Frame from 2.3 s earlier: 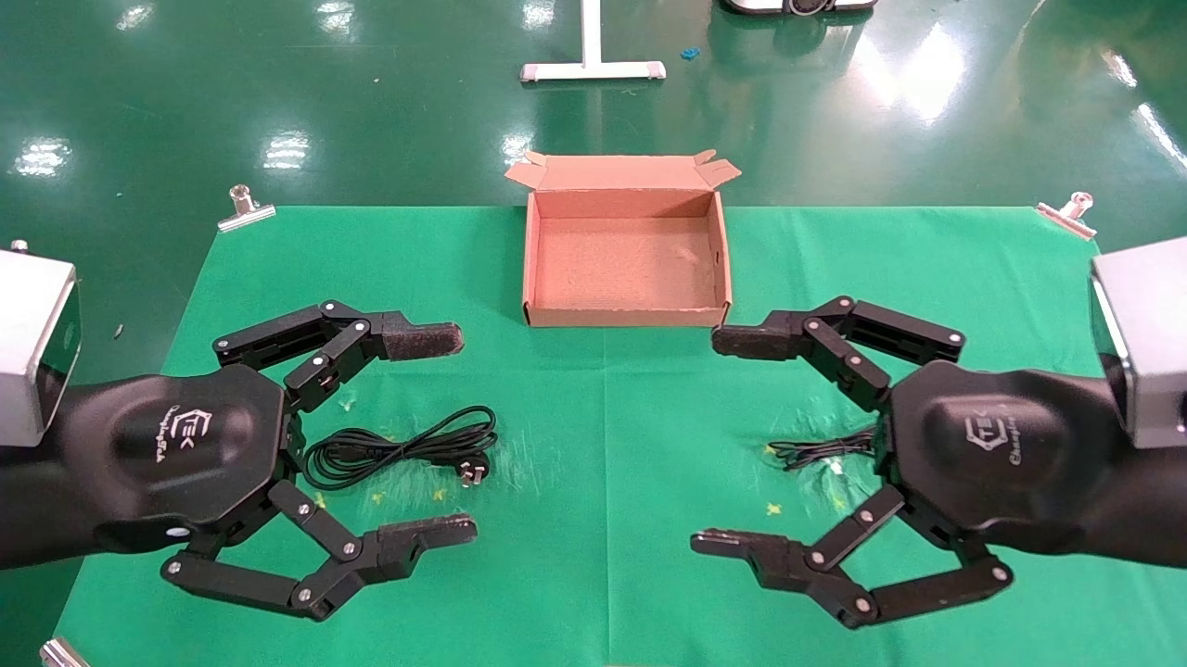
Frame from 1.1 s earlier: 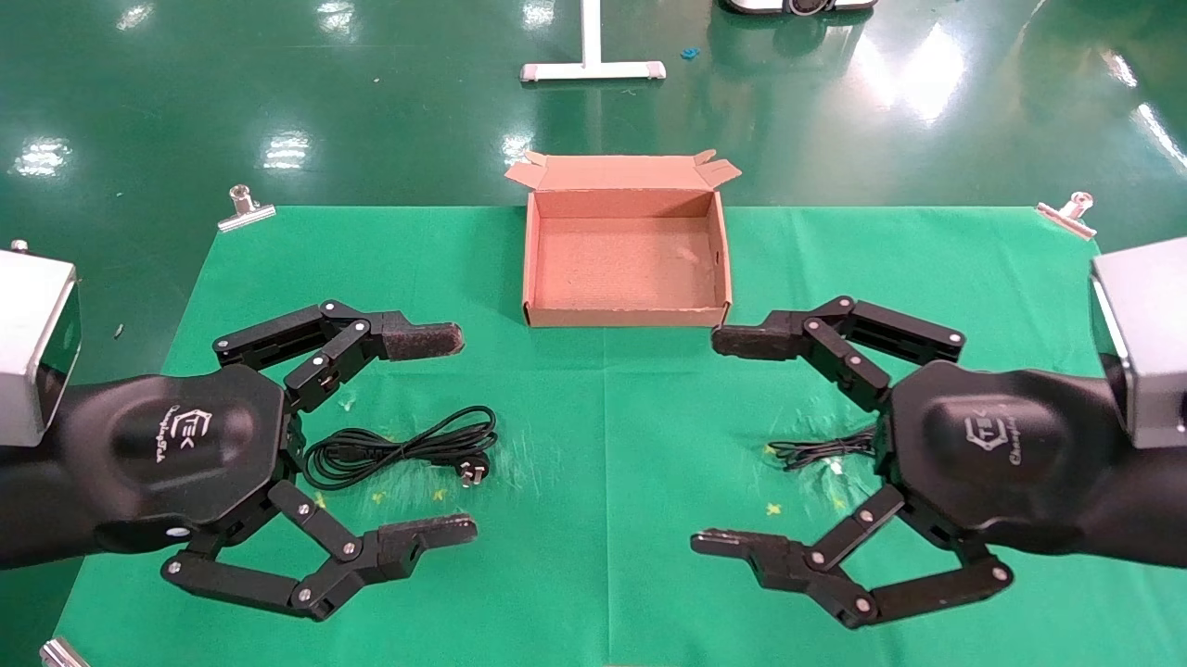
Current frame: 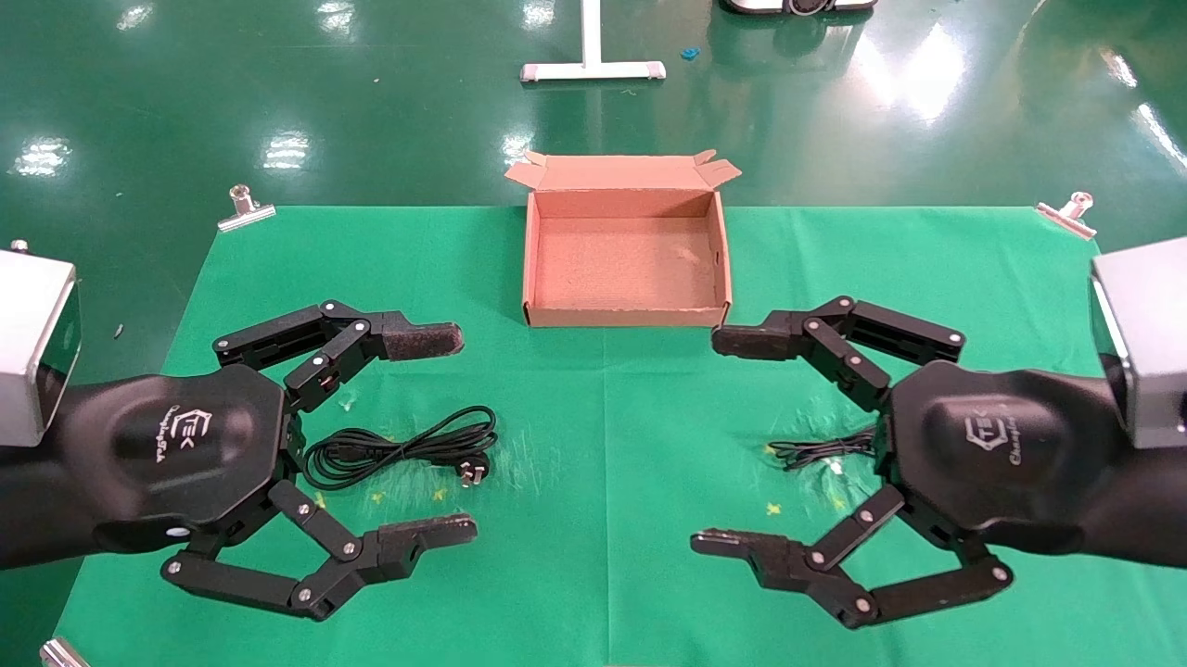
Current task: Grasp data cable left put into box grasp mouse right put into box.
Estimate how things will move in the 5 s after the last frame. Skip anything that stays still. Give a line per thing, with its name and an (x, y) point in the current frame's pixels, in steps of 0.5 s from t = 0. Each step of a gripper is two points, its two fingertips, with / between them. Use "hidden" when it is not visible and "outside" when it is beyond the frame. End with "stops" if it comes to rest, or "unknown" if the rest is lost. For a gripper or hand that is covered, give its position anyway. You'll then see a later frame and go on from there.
robot's left gripper: (454, 517)/(446, 365) (454, 517)/(446, 365) (458, 599)/(458, 471) (402, 511)/(404, 430) (402, 474)/(398, 402) (398, 472)/(392, 400) (398, 474)/(392, 402) (398, 474)/(392, 402) (398, 472)/(393, 404) (401, 465)/(397, 413) (403, 450)/(402, 428)
robot's right gripper: (726, 518)/(738, 367) (726, 518)/(738, 367) (763, 542)/(776, 417) (818, 543)/(829, 434) (840, 547)/(852, 437) (860, 552)/(868, 450) (866, 502)/(879, 422) (819, 477)/(836, 405) (816, 470)/(832, 400) (814, 466)/(829, 407) (813, 453)/(821, 421)

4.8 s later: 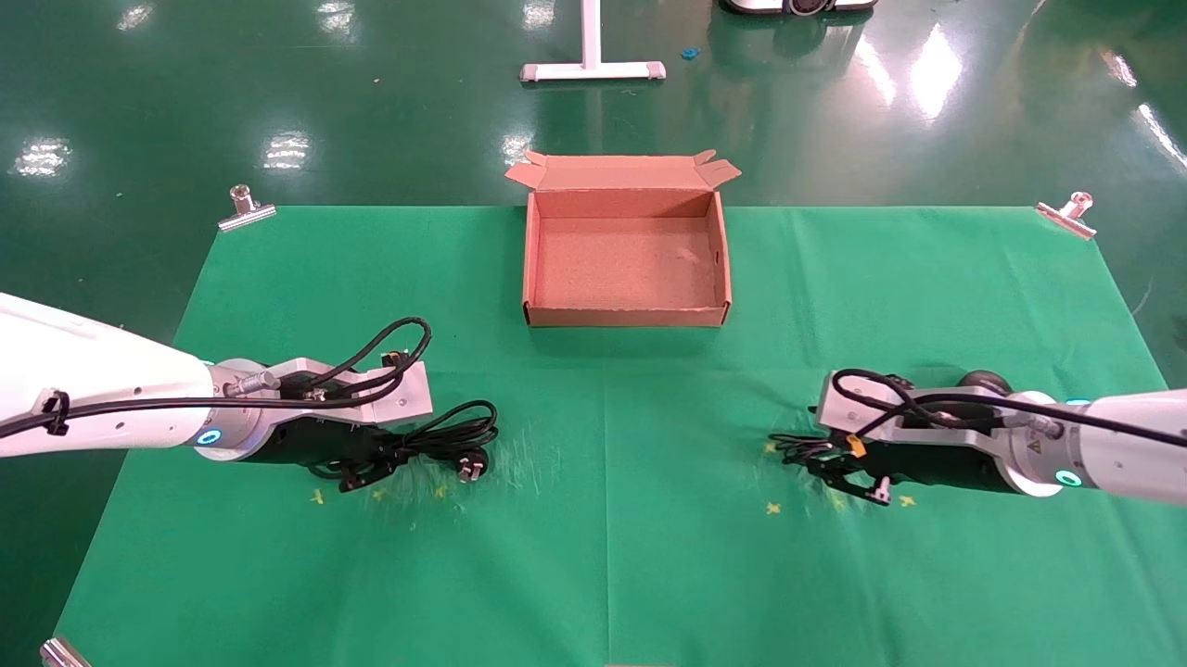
black coiled power cable: (403, 443) (399, 434) (410, 352) (496, 224) (626, 222) (624, 240) (621, 258) (619, 269) stops
black wired mouse: (974, 409) (974, 409) (974, 395) (969, 300) (933, 158) (820, 181) (707, 203) (605, 238) (605, 287) stops
robot's left gripper: (403, 456)/(400, 422) (402, 444)/(401, 432) (380, 363)/(379, 353) (550, 223)/(547, 214) (621, 231)/(618, 221) (524, 172)/(517, 152) (400, 120)/(373, 75) (403, 131)/(364, 65) stops
robot's right gripper: (813, 459)/(824, 415) (814, 445)/(818, 429) (829, 383)/(830, 378) (914, 156)/(917, 151) (1008, 20)/(1012, 15) outside (756, 36)/(758, 30) (607, 153)/(608, 148) (628, 194)/(629, 189) (626, 198)/(630, 181) (625, 262)/(639, 216)

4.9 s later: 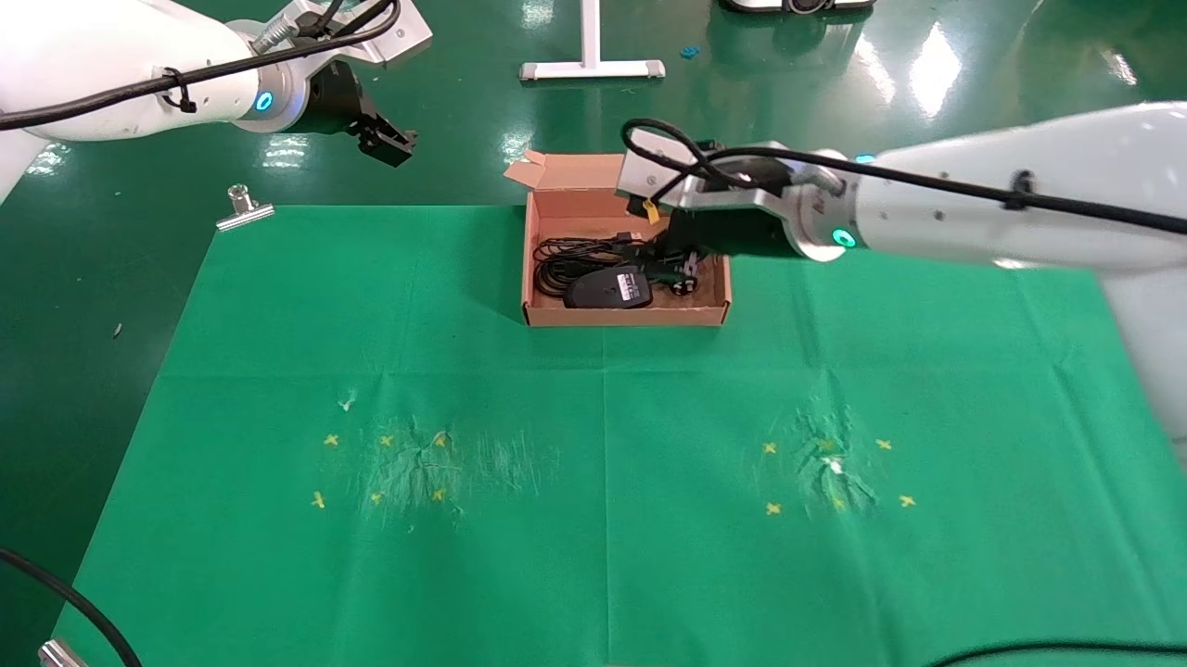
robot's left gripper: (403, 133)/(361, 63) (403, 133)/(361, 63) (418, 169)/(377, 104) (484, 295)/(445, 242) (531, 366)/(495, 311) (529, 413)/(500, 332) (458, 512)/(448, 363) (443, 533)/(437, 371) (451, 521)/(443, 366) stops
robot's right gripper: (625, 244)/(636, 204) (626, 328)/(651, 261) (638, 388)/(667, 304) (674, 452)/(698, 340) (725, 516)/(737, 367) stops

